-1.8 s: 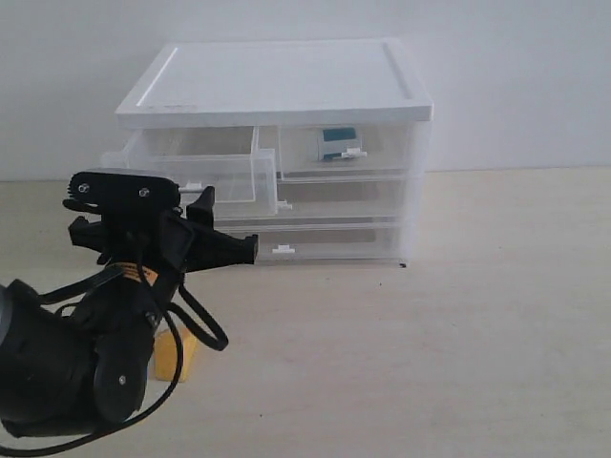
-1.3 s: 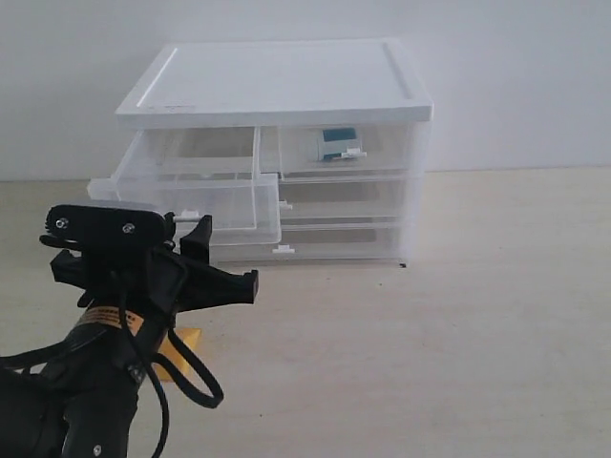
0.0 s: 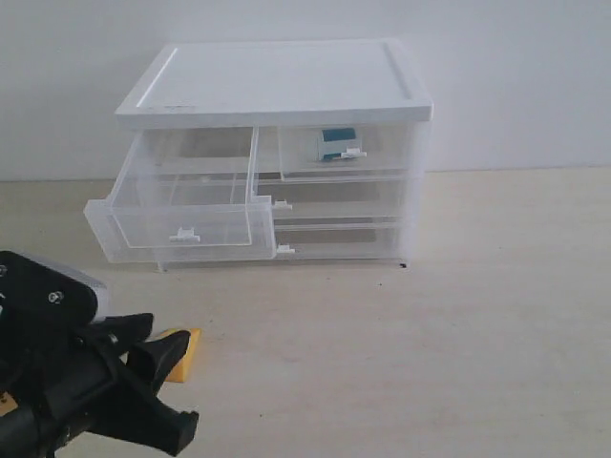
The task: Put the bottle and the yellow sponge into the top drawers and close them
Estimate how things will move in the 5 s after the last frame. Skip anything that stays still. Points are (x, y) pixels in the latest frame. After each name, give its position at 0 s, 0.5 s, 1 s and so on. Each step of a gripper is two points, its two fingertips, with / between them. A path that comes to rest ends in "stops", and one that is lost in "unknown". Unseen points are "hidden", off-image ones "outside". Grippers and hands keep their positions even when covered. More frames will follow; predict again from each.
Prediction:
robot's left gripper: (148, 327)/(181, 345) (235, 395)/(239, 398) (120, 393)/(148, 415) (154, 366)/(209, 399) (139, 301)/(182, 326) (136, 330)/(171, 351) (118, 303)/(174, 330) (127, 333)/(196, 355) (141, 332)/(205, 350) (146, 322)/(209, 340) (163, 341)/(207, 355)

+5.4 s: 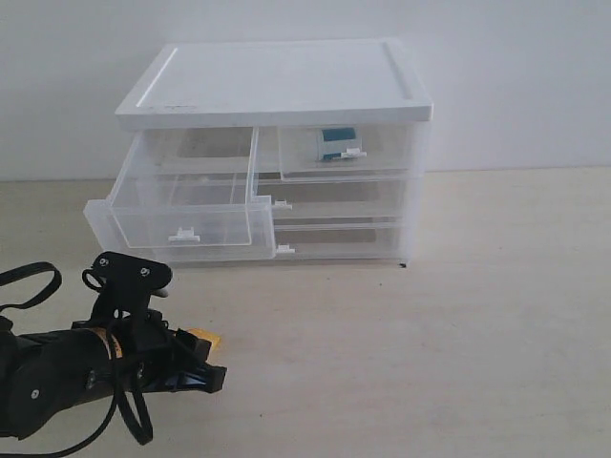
yellow sponge: (193, 354) (184, 370) (159, 294) (180, 179) (194, 173) (196, 198) (197, 206) (197, 206) (200, 191) (203, 170) (207, 152)
small clear plastic drawer: (186, 198) (186, 198) (186, 198) (186, 198) (186, 198) (186, 198) (186, 198) (186, 198) (191, 187) (197, 171) (204, 156)
robot's left gripper: (174, 342)/(202, 352) (163, 355)/(191, 367) (139, 313)/(170, 331) (155, 128)/(189, 135) (176, 161)/(206, 168) (180, 157)/(220, 169) (152, 145)/(162, 150) (146, 262)/(150, 264) (178, 216)/(182, 217) (190, 177)/(193, 179) (202, 155)/(205, 156)

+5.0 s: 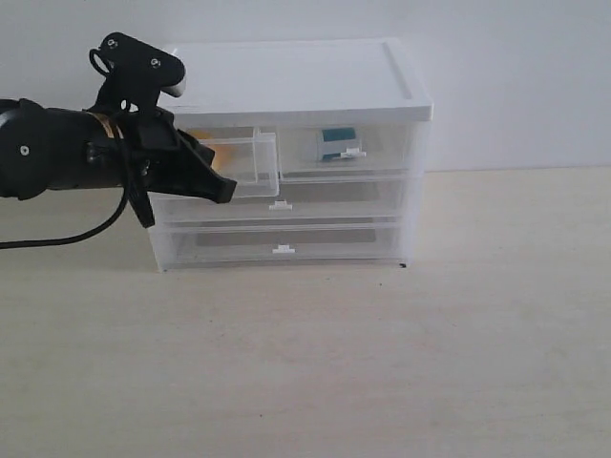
robot's left gripper: (202, 155)/(205, 156) (183, 136)/(186, 137) (163, 190)/(166, 192) (114, 251)/(118, 253) (68, 279)/(72, 281) outside/(1, 312) outside outside outside outside outside

